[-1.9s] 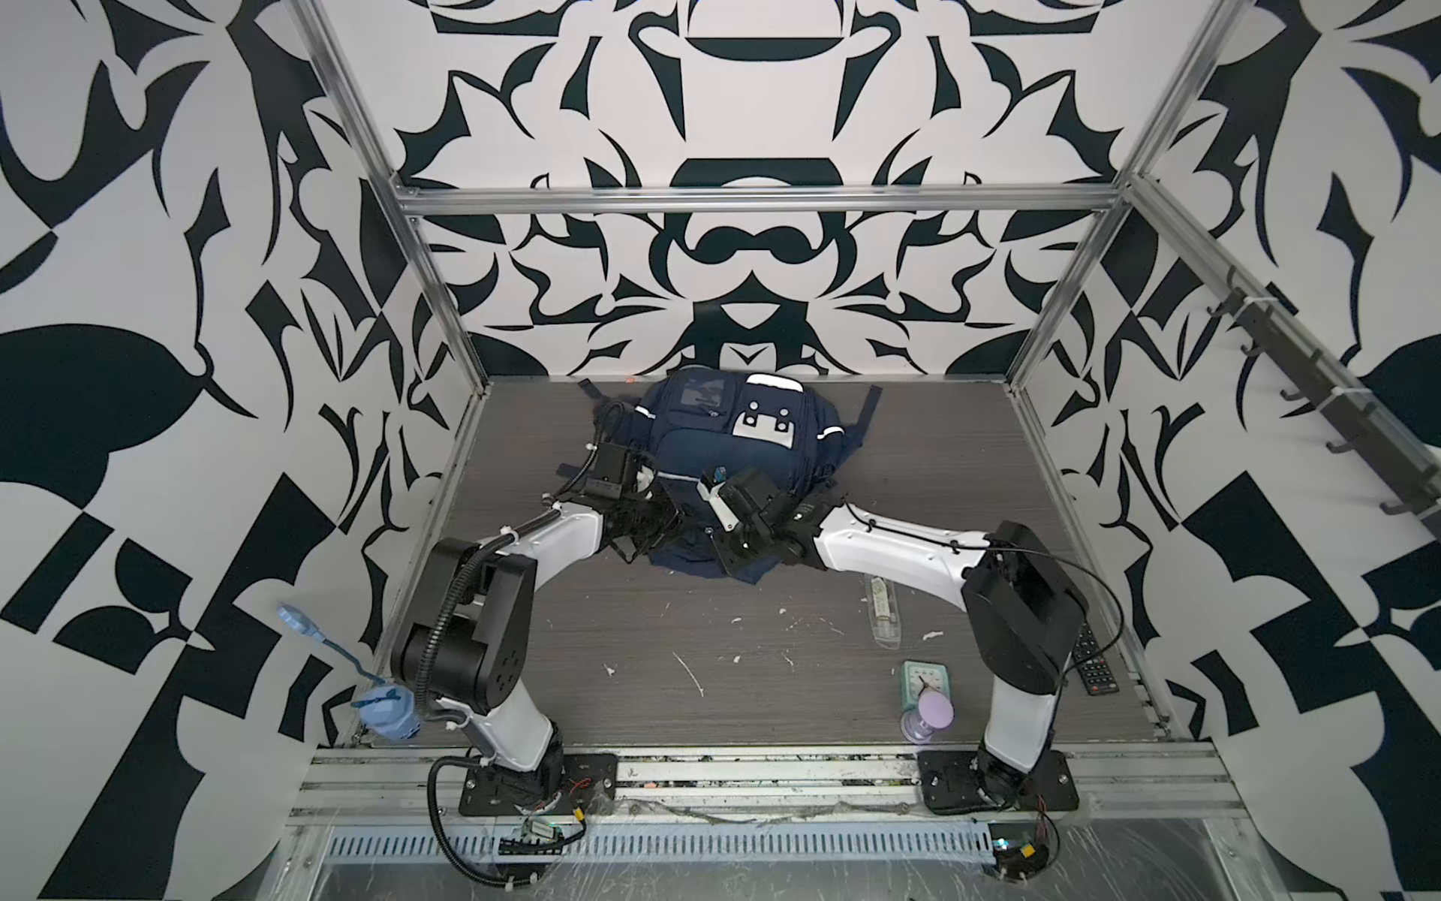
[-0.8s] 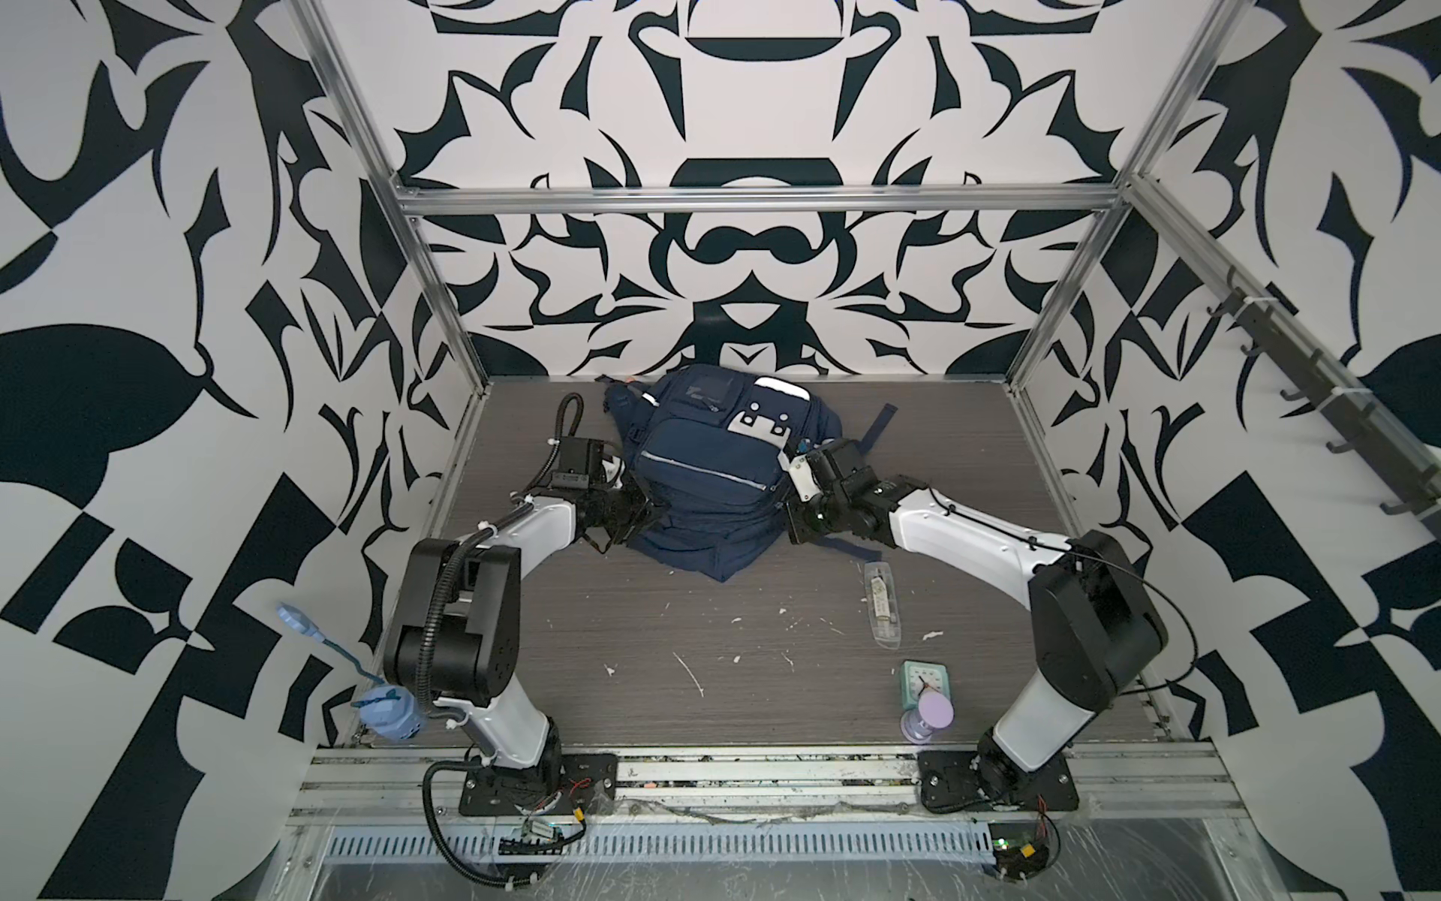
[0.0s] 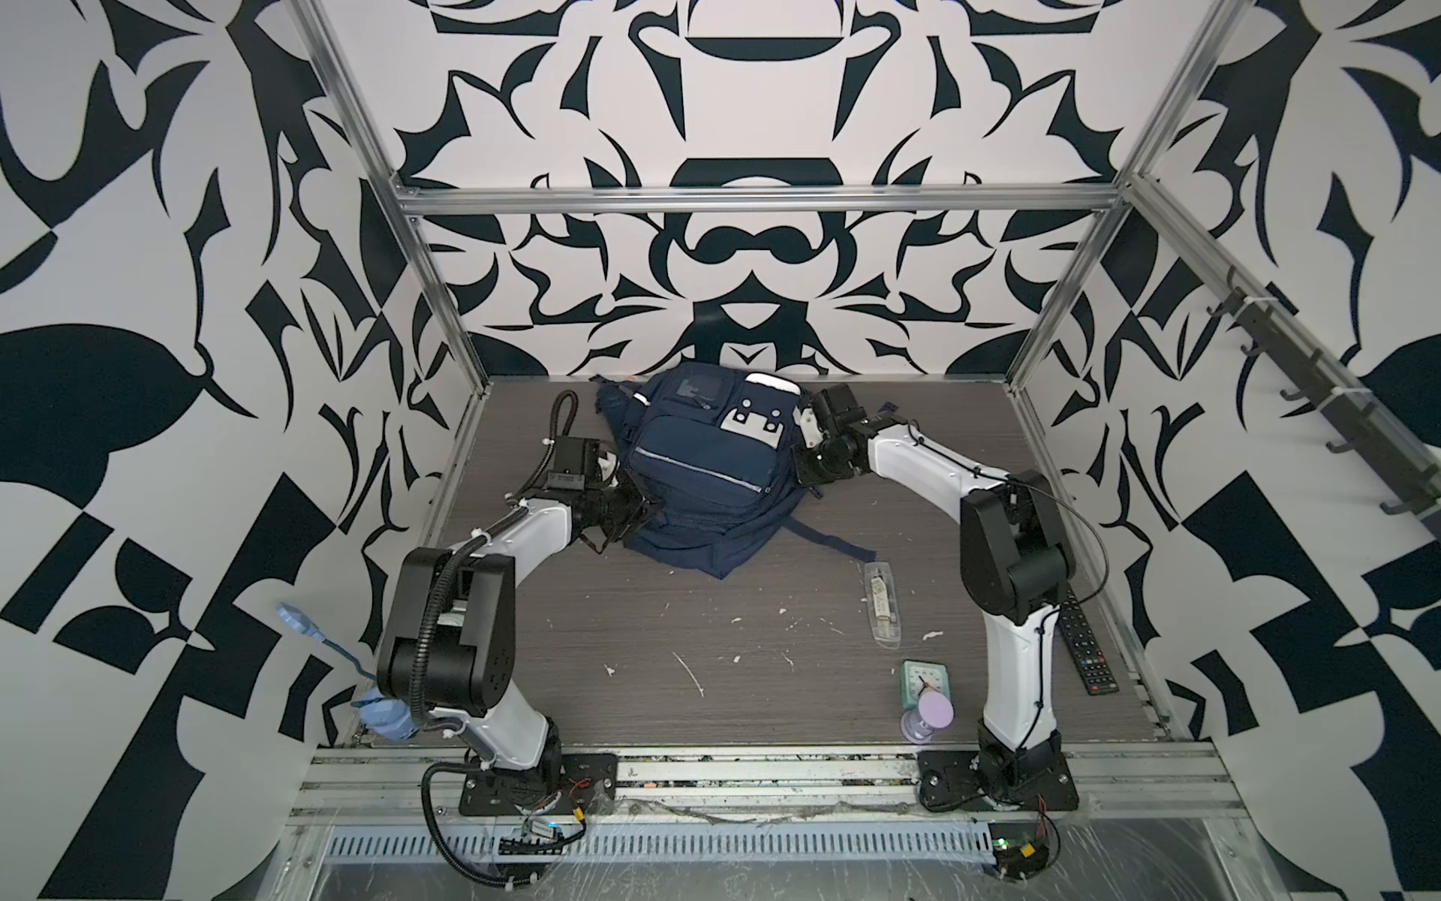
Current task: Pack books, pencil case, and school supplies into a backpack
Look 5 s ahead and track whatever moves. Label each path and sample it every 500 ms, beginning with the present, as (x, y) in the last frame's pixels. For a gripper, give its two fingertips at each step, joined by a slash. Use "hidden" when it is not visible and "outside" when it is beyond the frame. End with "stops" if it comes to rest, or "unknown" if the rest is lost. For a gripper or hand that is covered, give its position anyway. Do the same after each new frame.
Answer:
left gripper: (648, 509)/(644, 518) (650, 511)/(646, 520) (651, 510)/(646, 519) (645, 495)/(641, 505) (666, 490)/(658, 502) (680, 489)/(673, 502) (674, 481)/(667, 493) stops
right gripper: (802, 469)/(804, 475) (809, 467)/(811, 475) (814, 466)/(816, 475) (801, 464)/(803, 473) (777, 467)/(780, 477) (761, 464)/(765, 475) (767, 483)/(772, 493) (765, 499)/(769, 508) (758, 507)/(764, 516) stops

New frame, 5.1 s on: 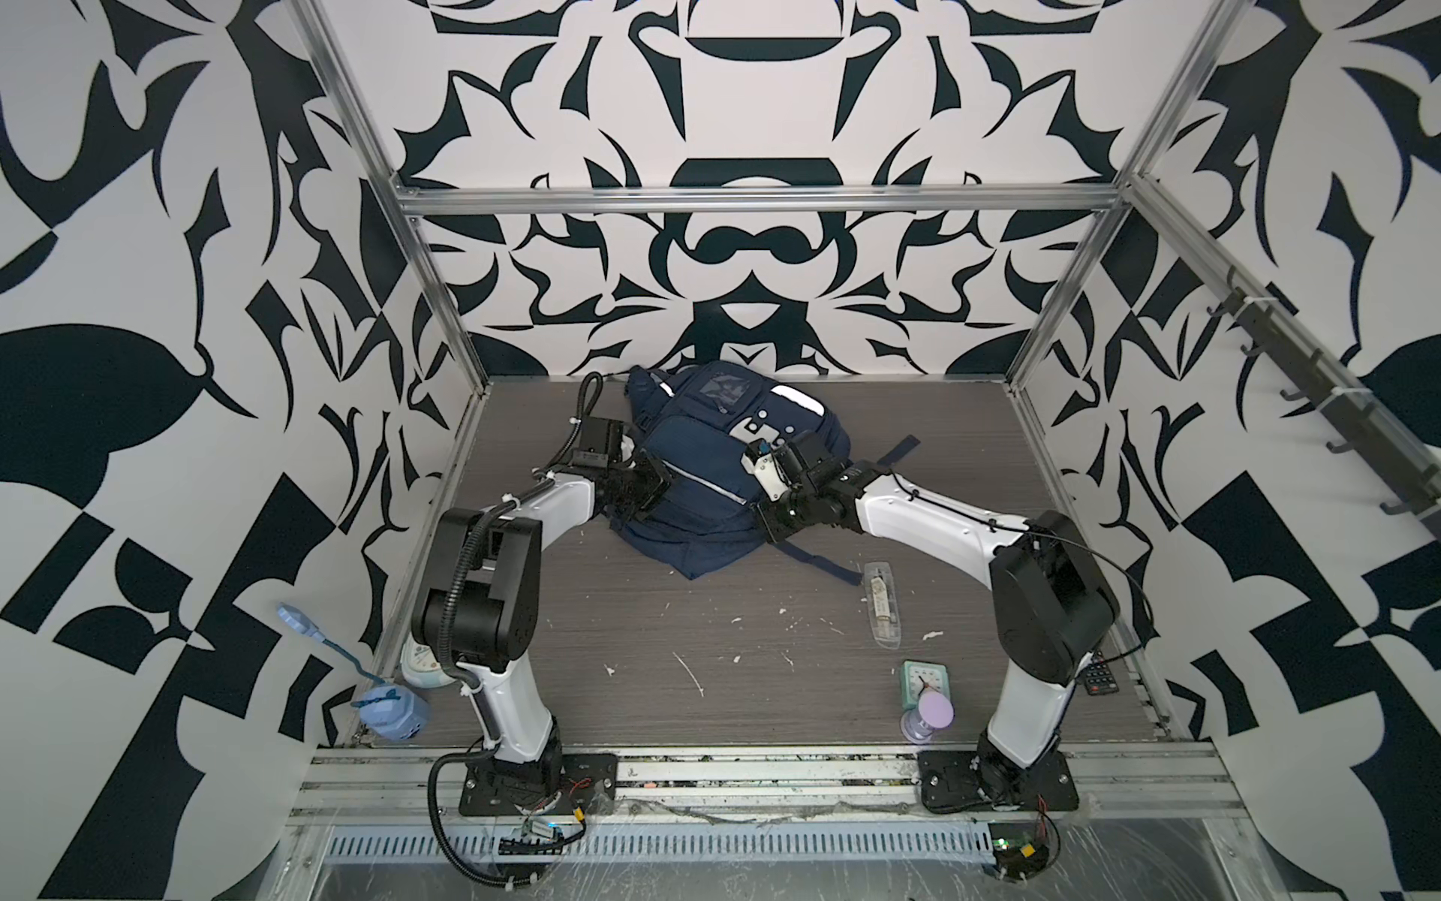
navy blue backpack: (723, 464) (725, 462) (734, 466) (739, 468) (741, 470) (751, 481) (757, 487) (747, 489) (718, 491) stops
left gripper: (669, 484)/(662, 493) (657, 478)/(653, 489) (662, 478)/(655, 489) (660, 481)/(653, 491) (648, 469)/(643, 478) (659, 452)/(654, 461) (676, 455)/(670, 467) (652, 476)/(647, 487) (630, 506)/(625, 515) stops
right gripper: (761, 520)/(768, 529) (727, 534)/(734, 541) (705, 532)/(712, 538) (689, 524)/(696, 531) (699, 526)/(706, 533) (741, 542)/(748, 550) (758, 551)/(765, 560) (754, 546)/(761, 555) (732, 541)/(739, 550) (694, 535)/(703, 544) (676, 517)/(685, 526)

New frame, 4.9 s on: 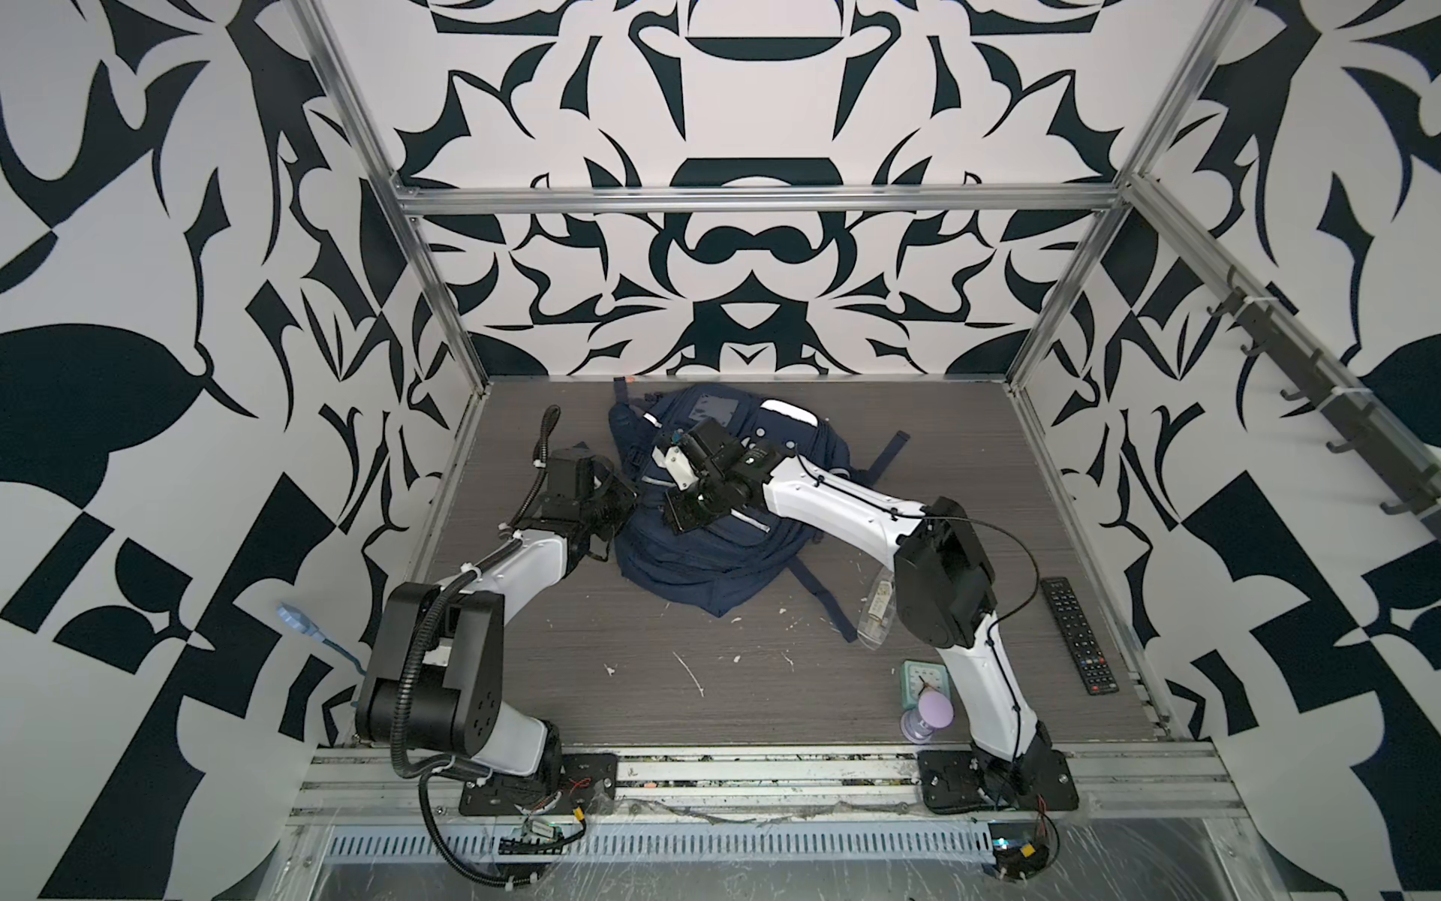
navy blue backpack: (723, 491) (754, 491) (768, 487) (777, 484) (769, 484) (749, 484) (729, 484) (725, 484) (728, 481) (729, 469) (733, 450)
left gripper: (635, 500)/(630, 509) (671, 518)/(666, 527) (692, 490)/(686, 500) (710, 468)/(703, 479) (699, 473)/(693, 483) (680, 486)/(675, 496) (661, 498)/(657, 509) (658, 501)/(654, 512) (662, 506)/(658, 516) (667, 510)/(662, 519) (675, 514)/(669, 523)
right gripper: (669, 516)/(678, 525) (720, 523)/(729, 532) (747, 535)/(755, 543) (763, 544)/(770, 551) (753, 546)/(760, 553) (727, 548)/(734, 554) (701, 549)/(708, 556) (687, 545)/(694, 552) (687, 533)/(694, 540) (696, 517)/(703, 524) (714, 509)/(721, 516)

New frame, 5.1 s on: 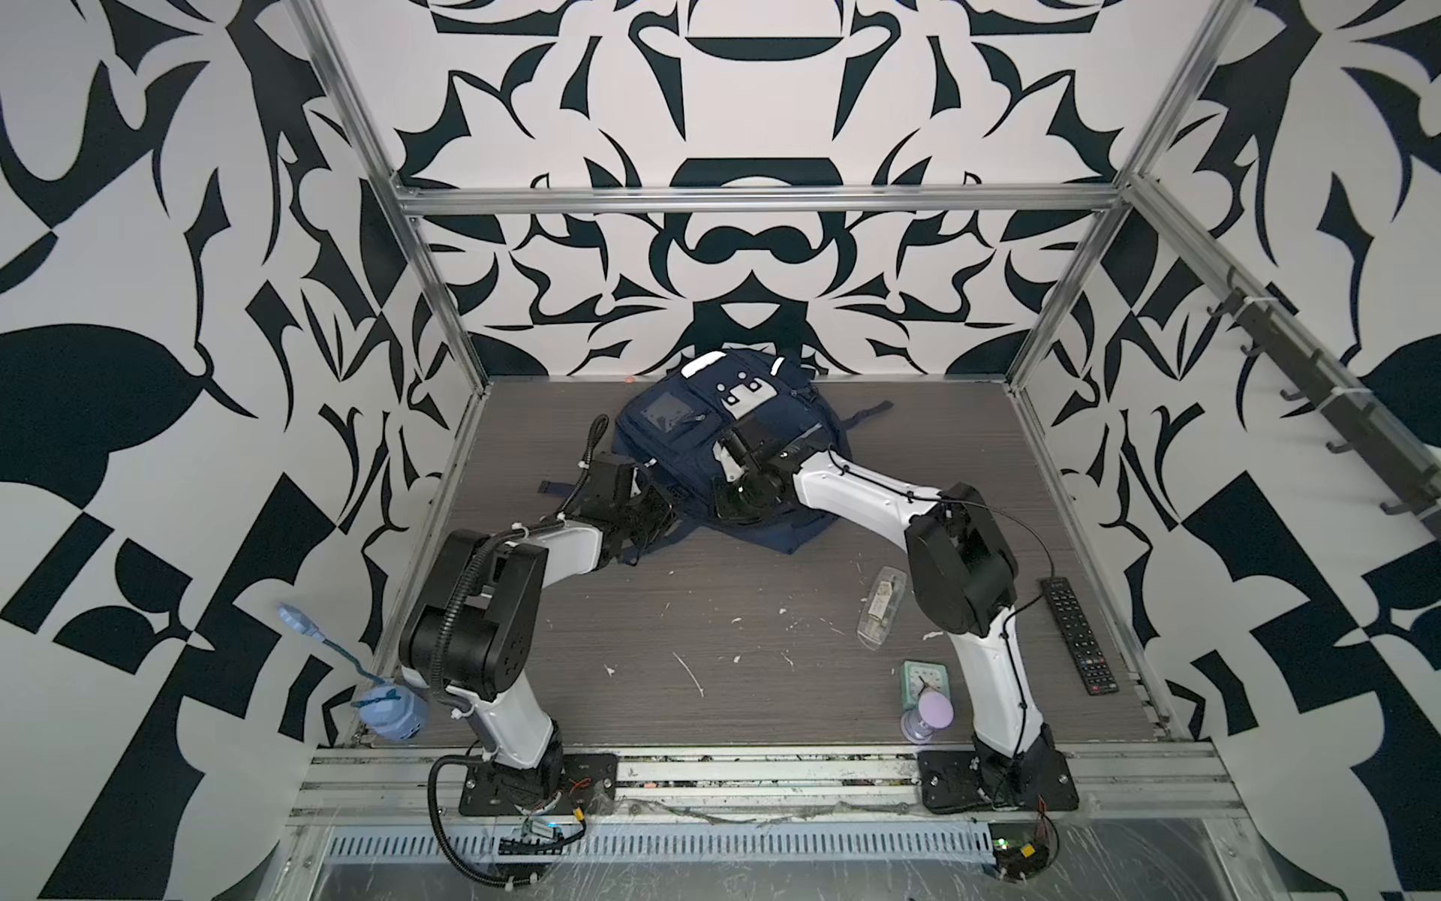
clear plastic pencil case: (880, 608) (880, 608) (880, 608) (880, 608) (880, 608) (880, 608) (878, 608) (881, 606) (882, 603) (869, 589) (839, 555)
left gripper: (678, 516)/(671, 525) (686, 498)/(679, 507) (752, 494)/(742, 513) (832, 532)/(817, 555) (889, 599)/(865, 620) (902, 614)/(869, 624) (899, 615)/(867, 620) (896, 614)/(869, 617) (893, 612)/(871, 614) (880, 597)/(857, 599) (848, 562)/(826, 563)
right gripper: (718, 509)/(725, 516) (754, 515)/(761, 524) (834, 529)/(843, 545) (886, 533)/(895, 548) (919, 530)/(932, 545) (929, 536)/(943, 553) (936, 538)/(949, 556) (940, 540)/(953, 559) (943, 541)/(955, 561) (931, 538)/(945, 560) (886, 531)/(909, 558)

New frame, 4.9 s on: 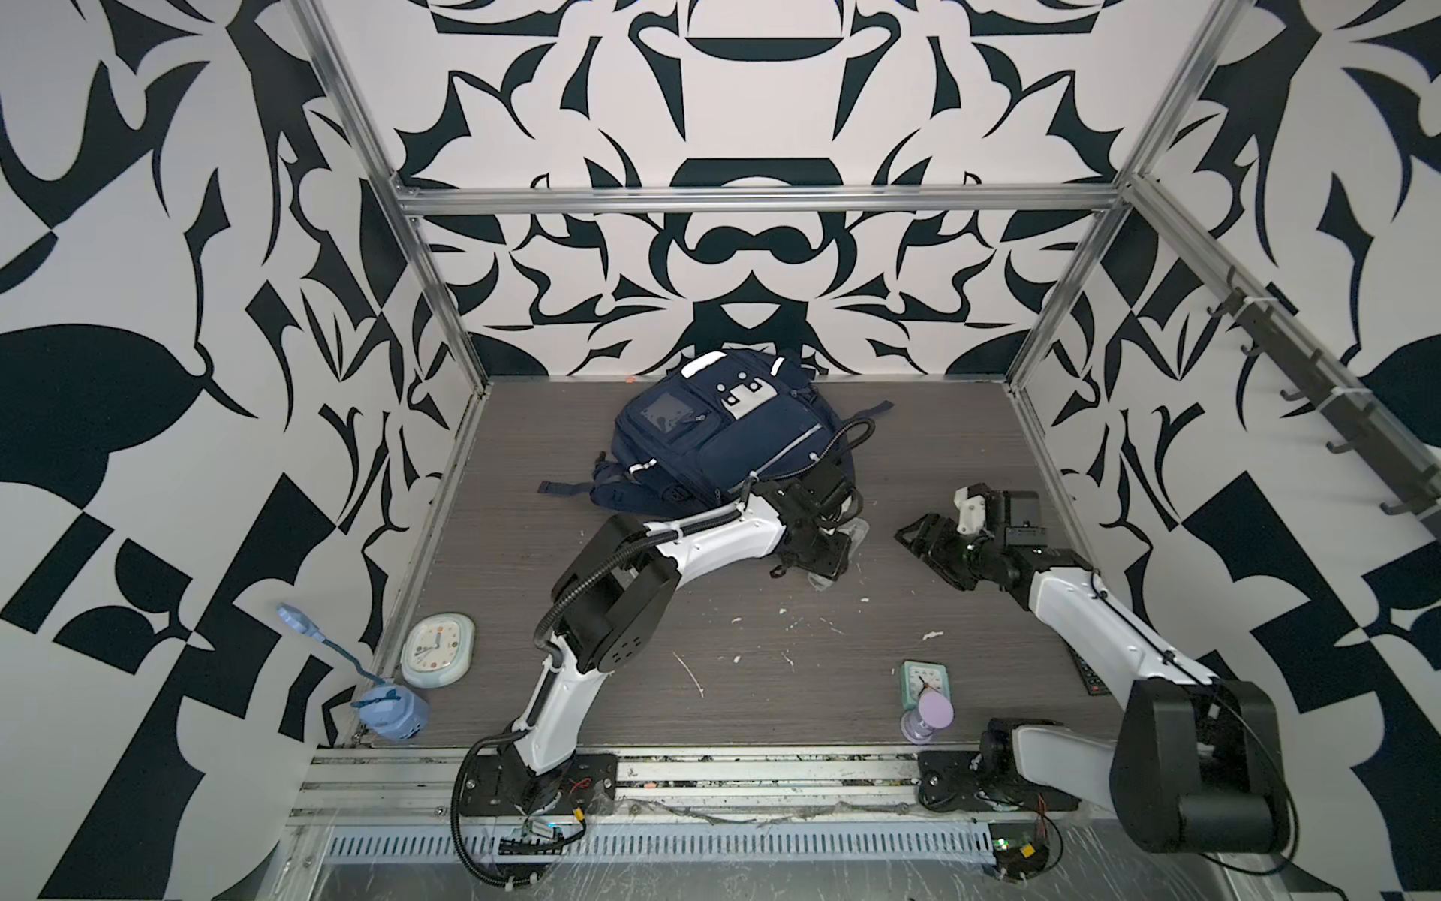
clear plastic pencil case: (838, 554) (842, 556) (844, 552) (847, 550) (856, 545) (856, 541) (856, 539) (856, 539) (856, 540) (836, 523) (812, 500)
left gripper: (847, 561)/(824, 561) (853, 565)/(831, 568) (853, 561)/(831, 564) (853, 559)/(831, 561) (815, 496)/(797, 514) (806, 502)/(786, 514) (798, 498)/(780, 507) (795, 498)/(780, 505) (800, 503)/(787, 510) (796, 490)/(784, 496) (790, 471)/(778, 477)
right gripper: (896, 532)/(919, 556) (858, 529)/(883, 561) (850, 533)/(867, 557) (851, 534)/(862, 547) (858, 527)/(867, 536) (858, 523)/(867, 532) (856, 521)/(865, 532) (856, 521)/(865, 532) (856, 522)/(865, 534) (838, 505)/(847, 516) (817, 483)/(826, 495)

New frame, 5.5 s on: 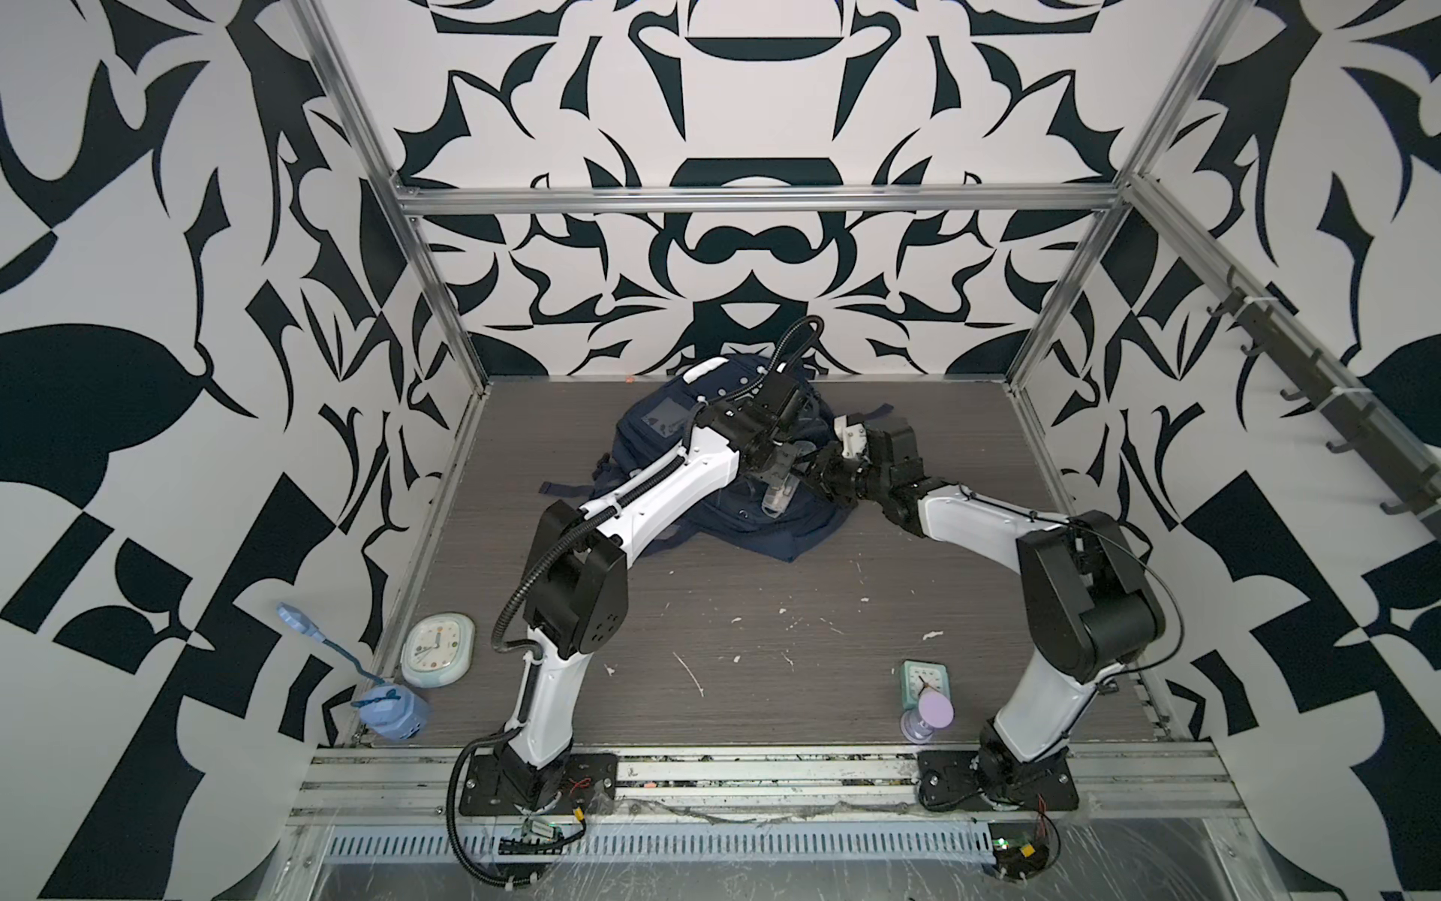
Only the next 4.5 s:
left gripper: (783, 453)/(772, 457) (776, 460)/(765, 465) (773, 467)/(762, 471) (772, 469)/(761, 473) (772, 469)/(761, 473) (732, 470)/(720, 481) (695, 491)/(684, 502) (697, 501)/(687, 510) stops
right gripper: (795, 462)/(804, 473) (780, 450)/(786, 462) (778, 449)/(783, 461) (780, 476)/(785, 489) (781, 518)/(788, 531) (751, 547)/(760, 561) (724, 542)/(731, 552) stops

